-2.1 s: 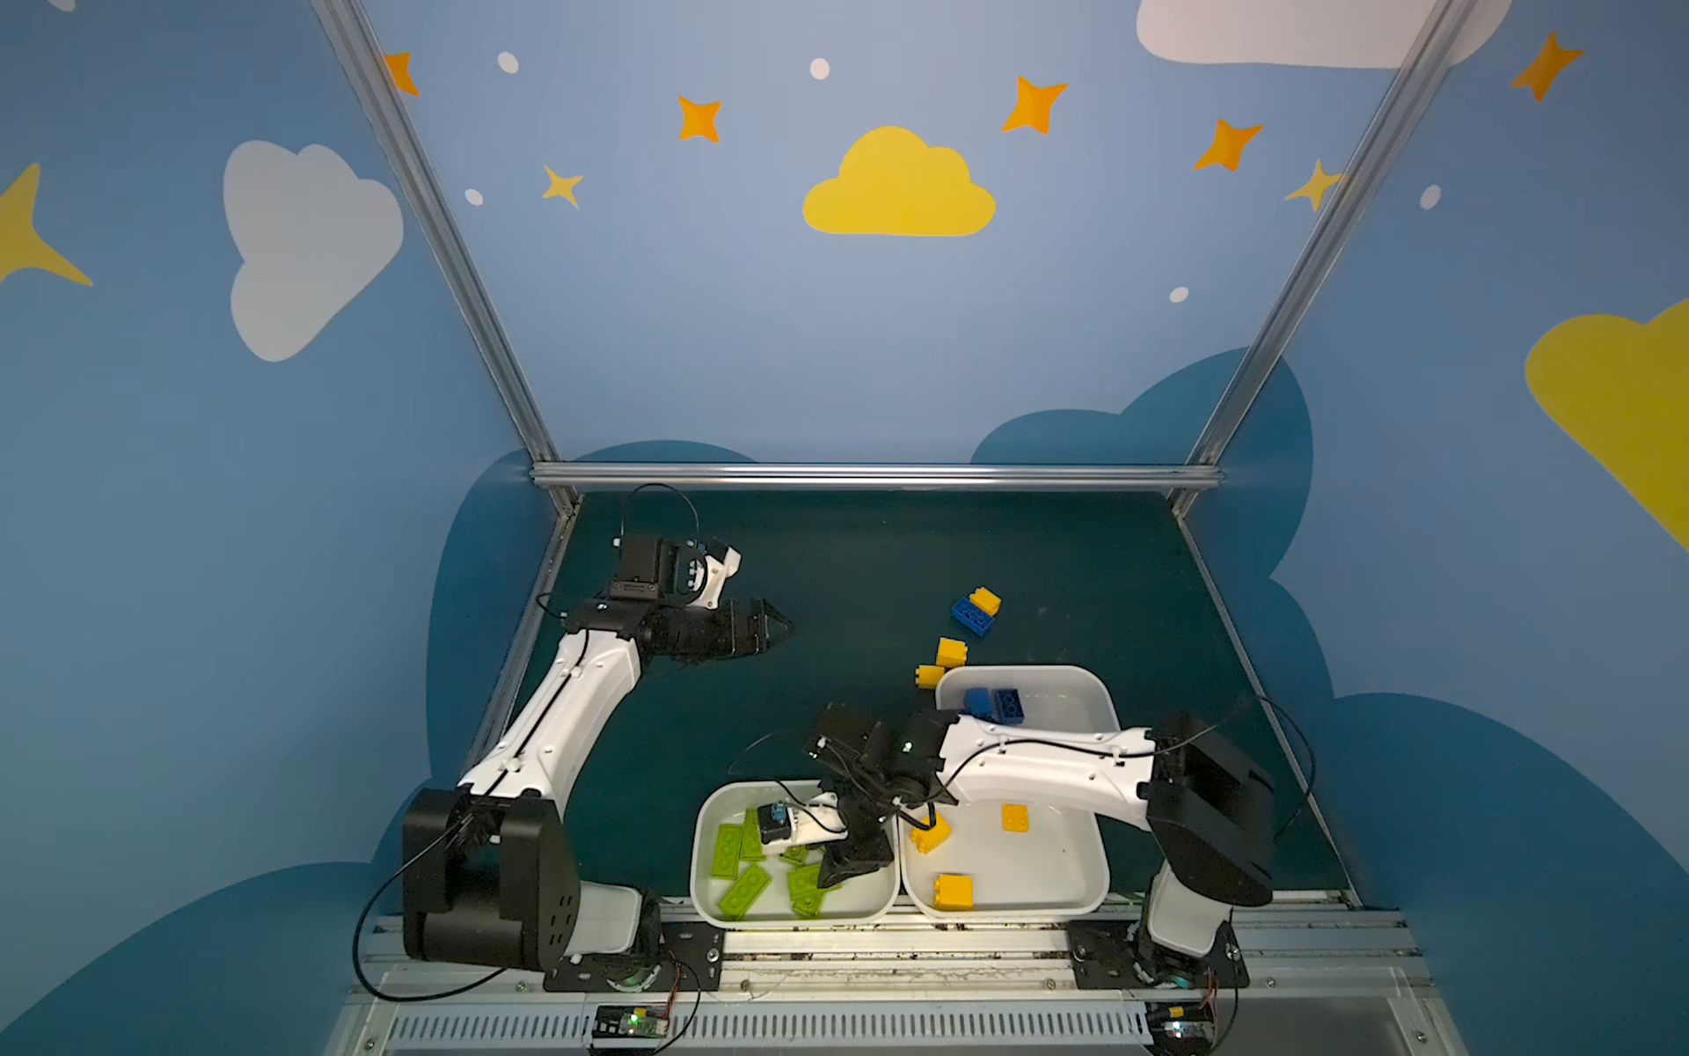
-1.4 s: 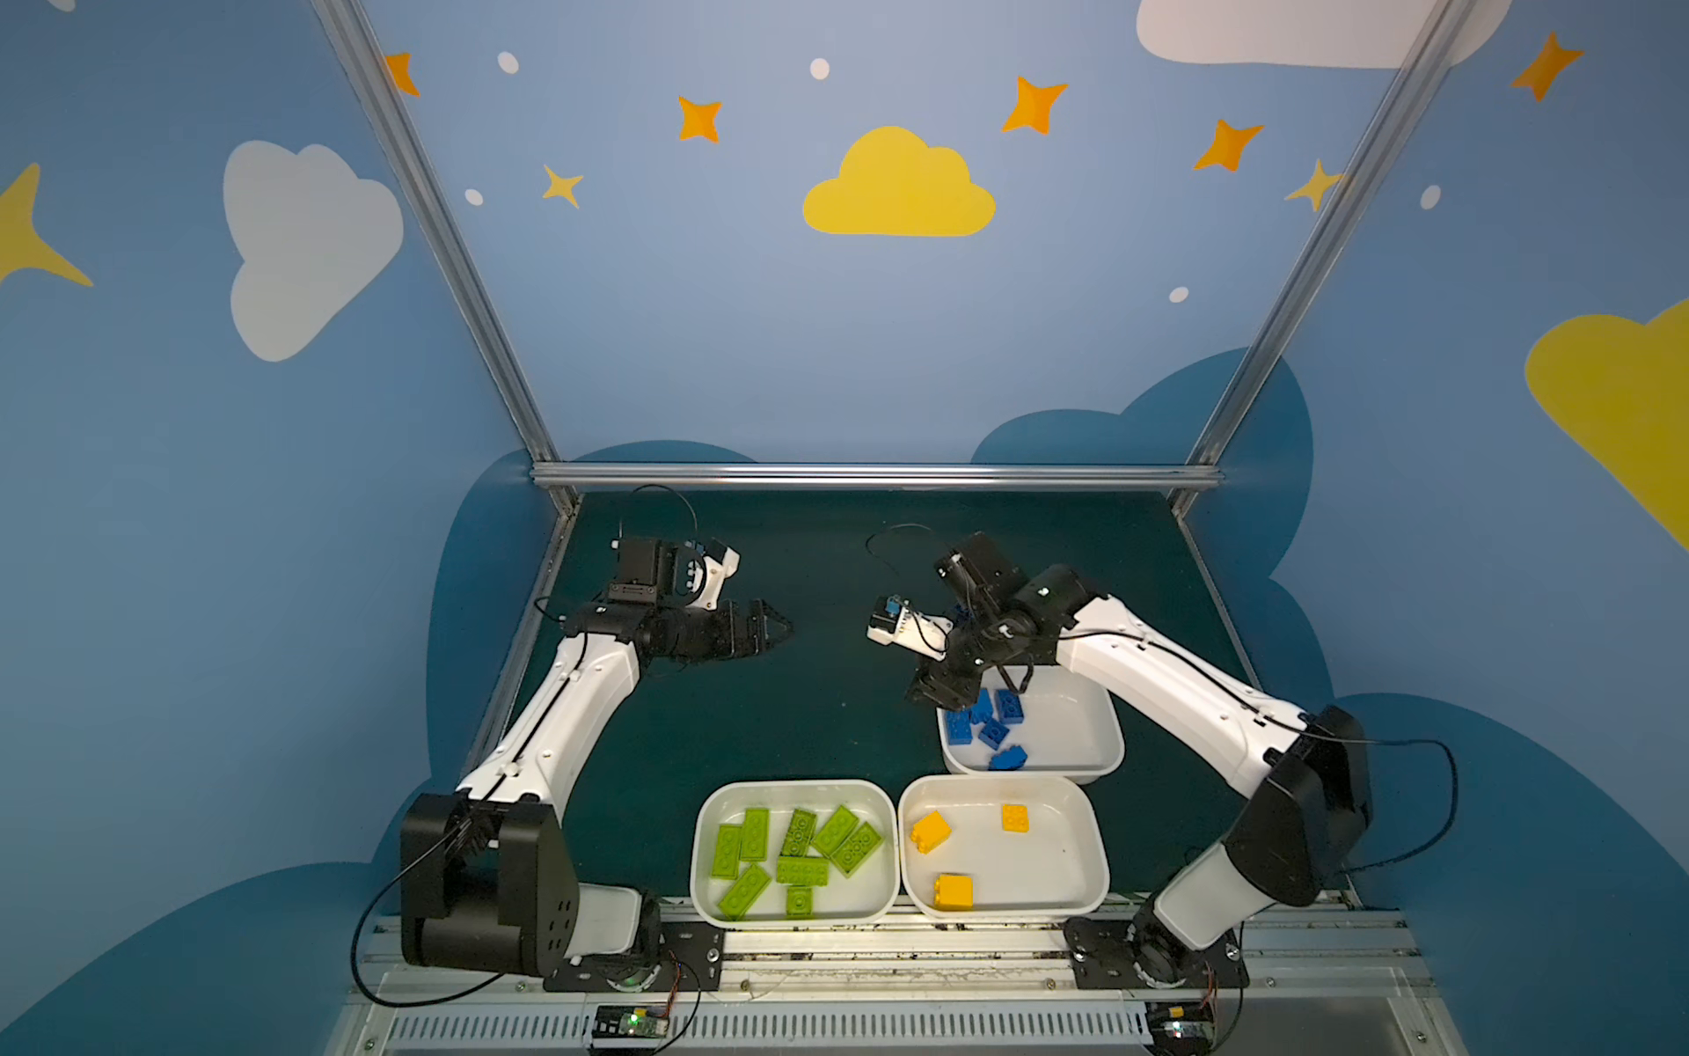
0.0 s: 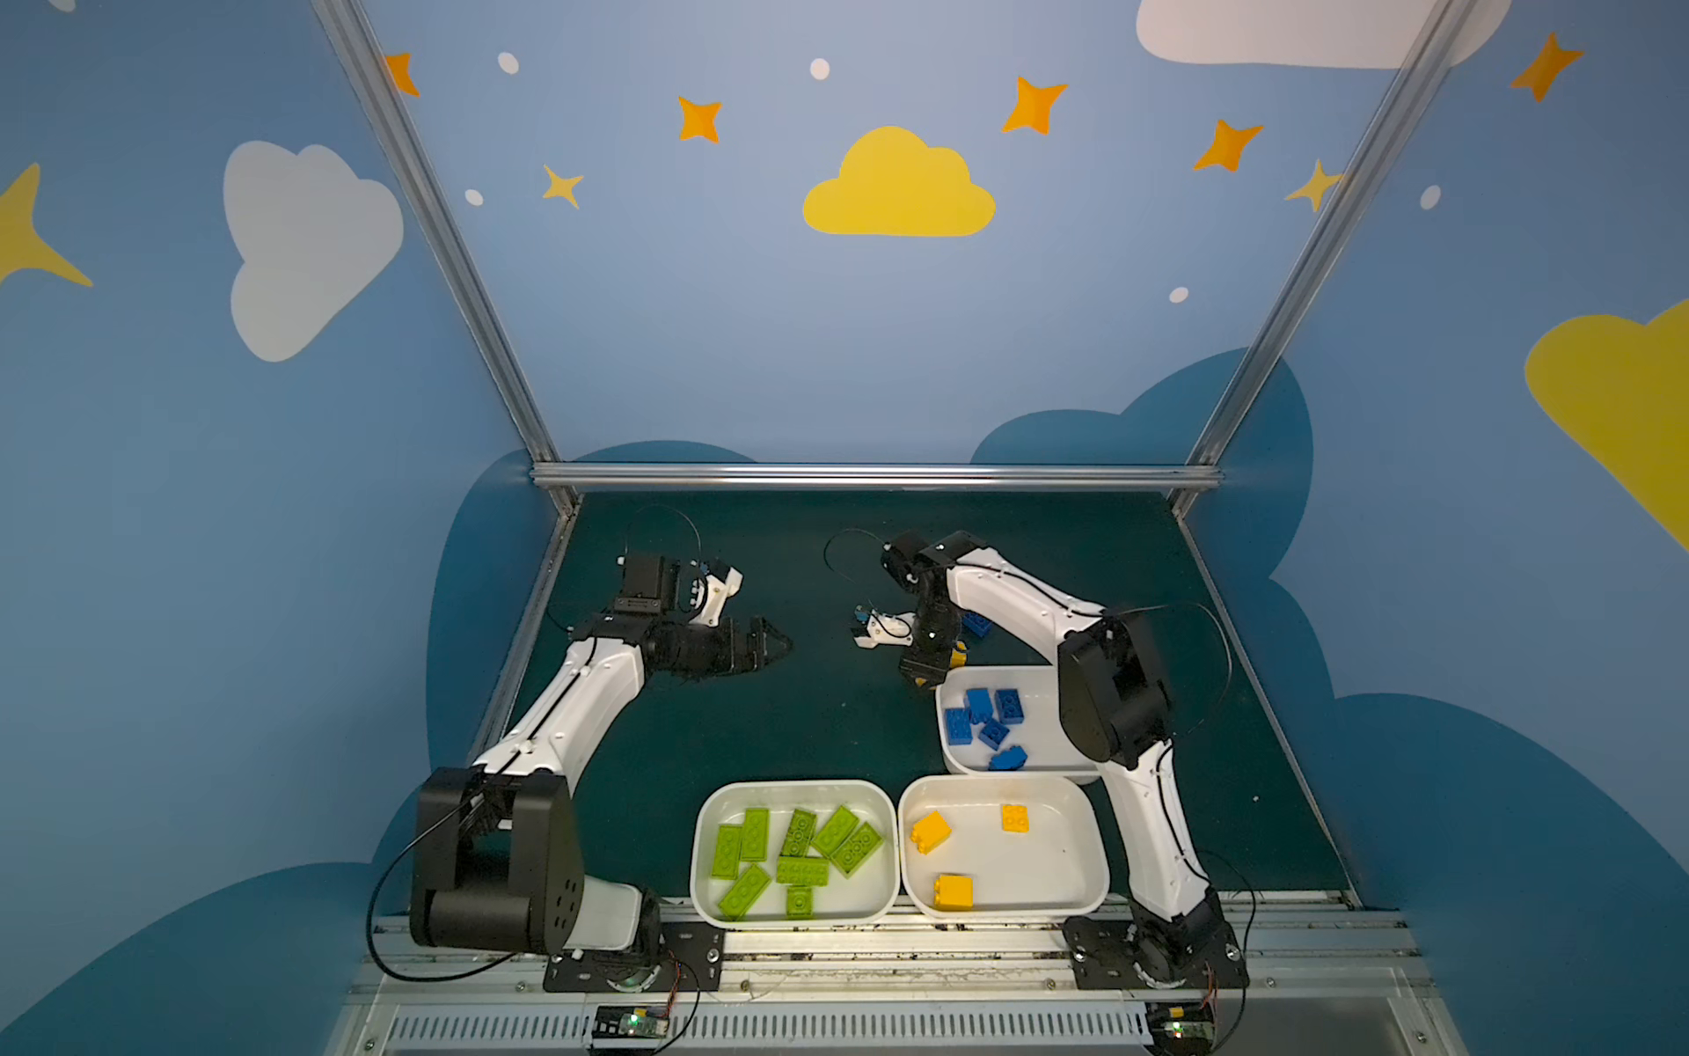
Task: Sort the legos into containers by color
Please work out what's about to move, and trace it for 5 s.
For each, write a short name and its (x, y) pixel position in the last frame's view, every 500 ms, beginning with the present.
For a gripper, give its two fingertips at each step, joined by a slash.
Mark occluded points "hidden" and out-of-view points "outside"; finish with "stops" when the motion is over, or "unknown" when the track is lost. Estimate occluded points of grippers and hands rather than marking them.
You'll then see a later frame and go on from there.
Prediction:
yellow lego brick: (929, 676) hidden (945, 663) (954, 658) (963, 652) (963, 652) (963, 652) (963, 652) (963, 652) hidden hidden
yellow lego brick: (950, 652) (950, 652) (953, 650) (965, 649) (981, 647) (984, 644) (984, 644) (984, 646) (993, 640) (982, 684) (982, 755)
robot's right gripper: (915, 690)/(922, 662) (917, 690)/(922, 661) (922, 673)/(929, 646) (937, 668)/(945, 643) (953, 661)/(965, 634) (958, 633)/(978, 608) (978, 636)/(1003, 619) (975, 651)/(997, 637) (986, 647)/(999, 639) (992, 656)/(1004, 643) (990, 820)/(992, 797)

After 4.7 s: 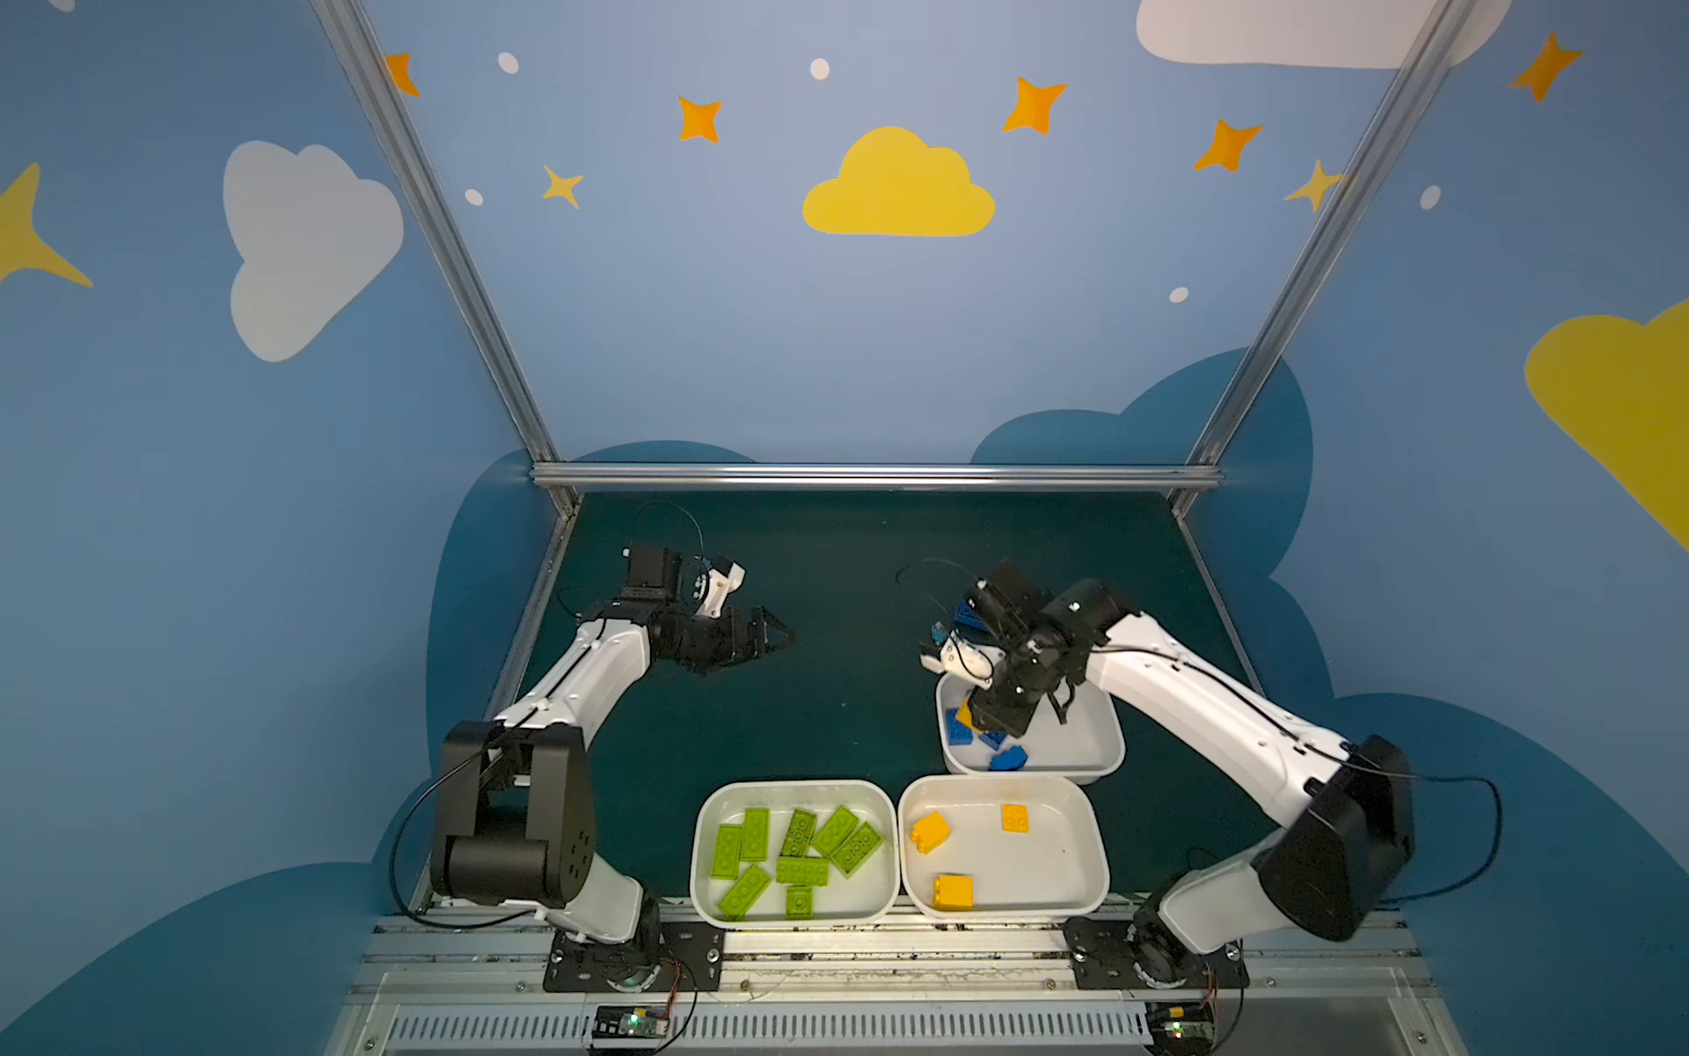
yellow lego brick: hidden hidden (963, 652) (963, 652) (965, 652) (971, 652) (971, 691) (966, 756) (961, 821) stops
yellow lego brick: (971, 715) (989, 781) (1003, 834) stops
robot's right gripper: (978, 724)/(986, 706) (990, 837)/(994, 800) (990, 673)/(1013, 646) (967, 635)/(995, 620) (952, 656)/(976, 641) (961, 660)/(974, 651) (975, 634)/(987, 625) (977, 709)/(988, 694) (977, 830)/(982, 799) (986, 690)/(1009, 664) (969, 619)/(994, 602)

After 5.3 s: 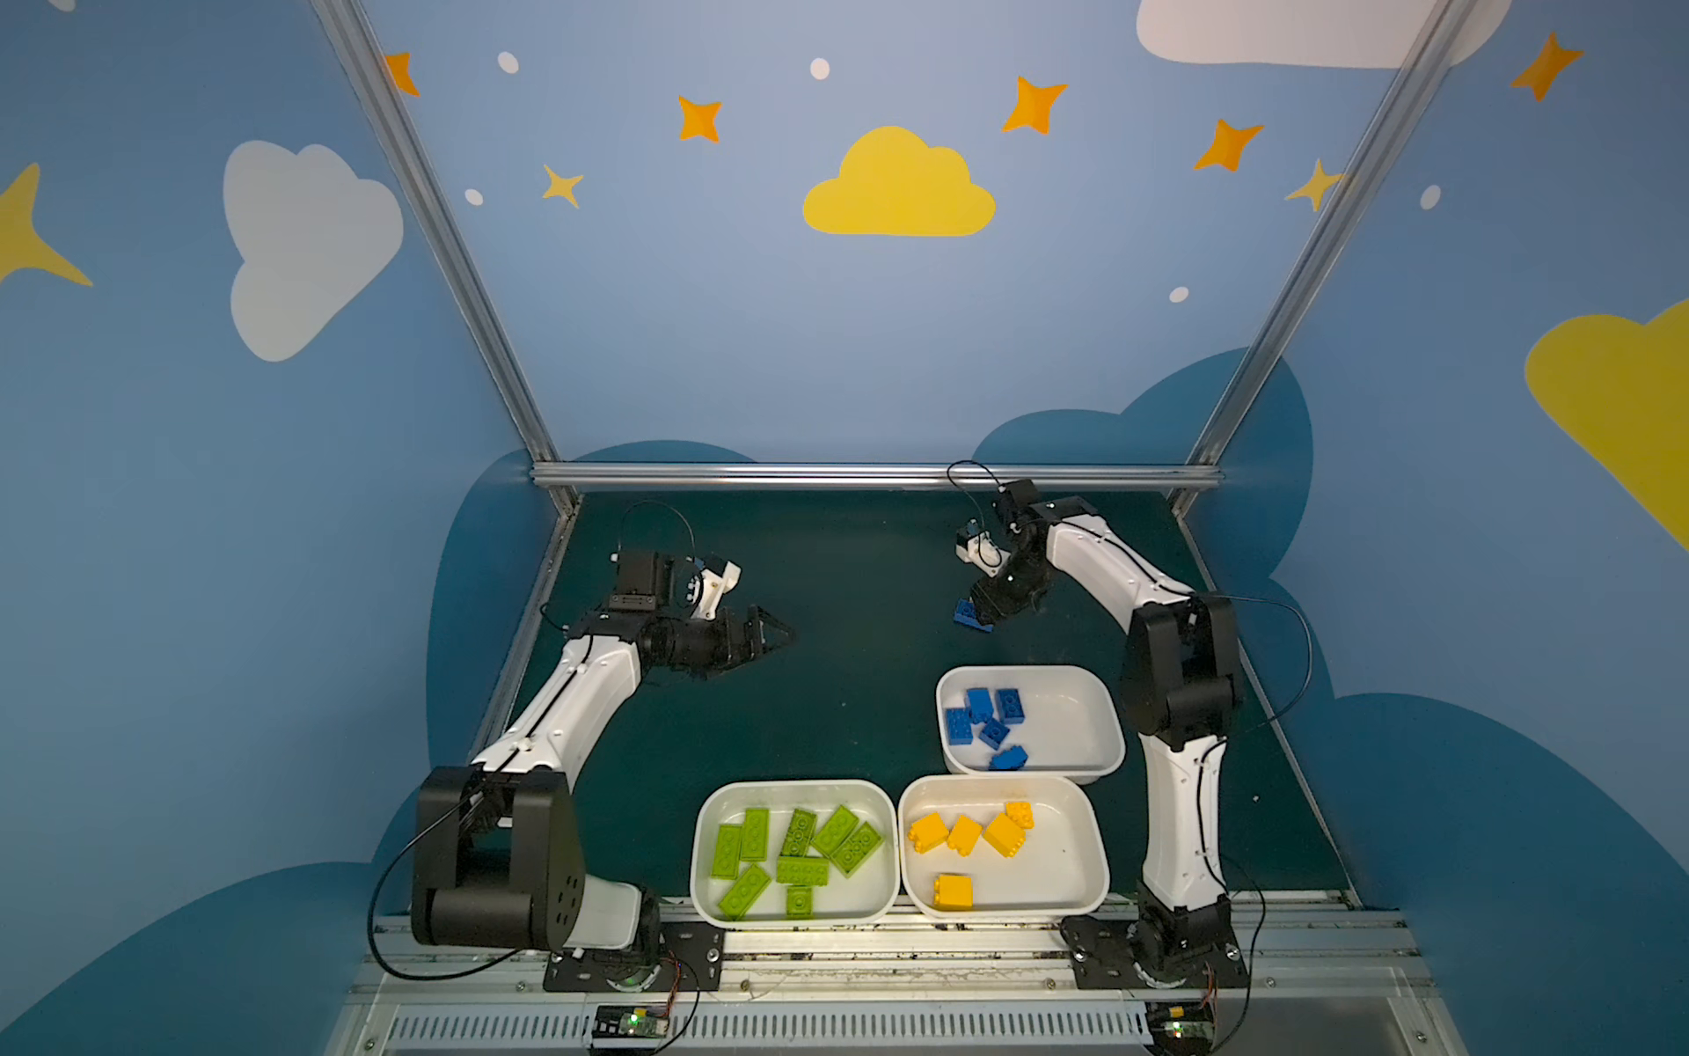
long blue lego brick: (974, 618) (964, 619) (954, 620) (947, 620) (957, 615) (970, 615) (1030, 691) (1048, 726) stops
robot's right gripper: (980, 620)/(1004, 605) (978, 635)/(1001, 620) (963, 639)/(983, 624) (951, 639)/(971, 620) (944, 623)/(954, 612) (961, 616)/(972, 605) (1026, 702)/(1038, 690) (1027, 718)/(1051, 693) (985, 610)/(1013, 594) (966, 602)/(989, 592) (985, 604)/(999, 598)

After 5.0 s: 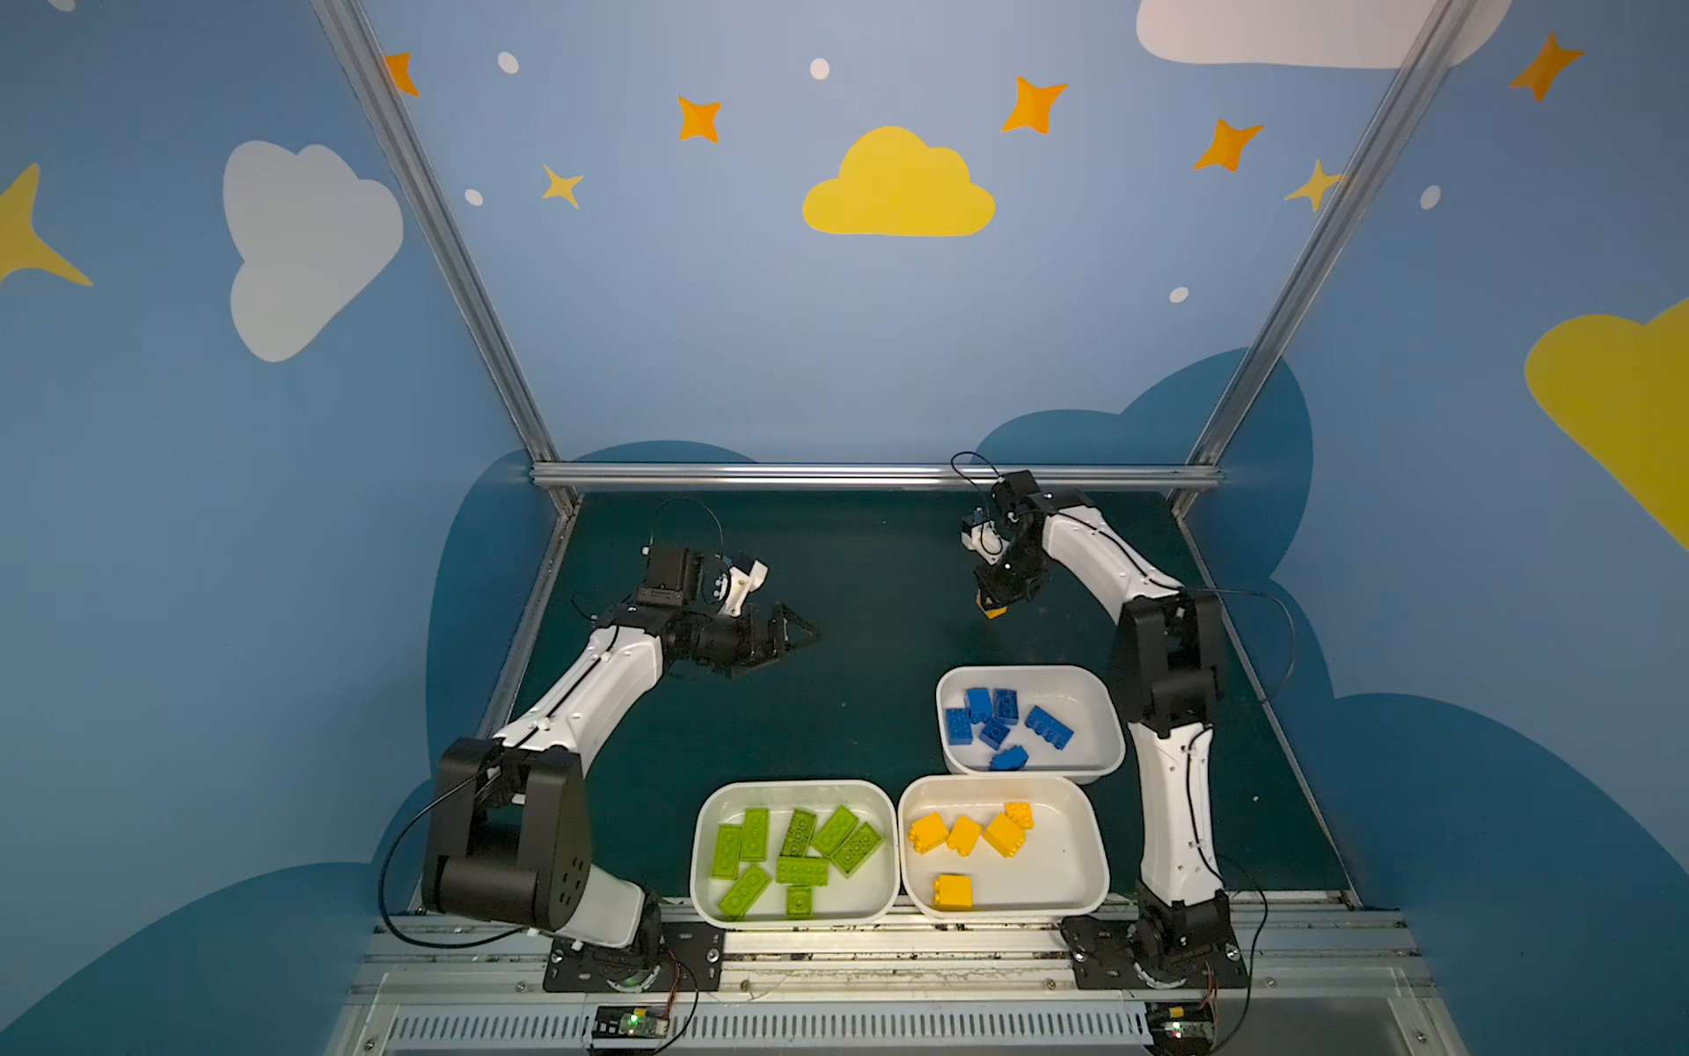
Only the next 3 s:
yellow lego brick: (992, 607) (992, 681) hidden (1008, 887) stops
robot's left gripper: (779, 653)/(817, 636) (782, 652)/(819, 635) (782, 653)/(819, 637) (762, 651)/(803, 637) (668, 653)/(728, 643) stops
robot's right gripper: (985, 604)/(999, 598) (991, 691)/(1003, 677) (1016, 850)/(1015, 825) (1012, 806)/(1023, 757) (1089, 635)/(1148, 641) (1091, 635)/(1146, 647) (1083, 641)/(1139, 651)

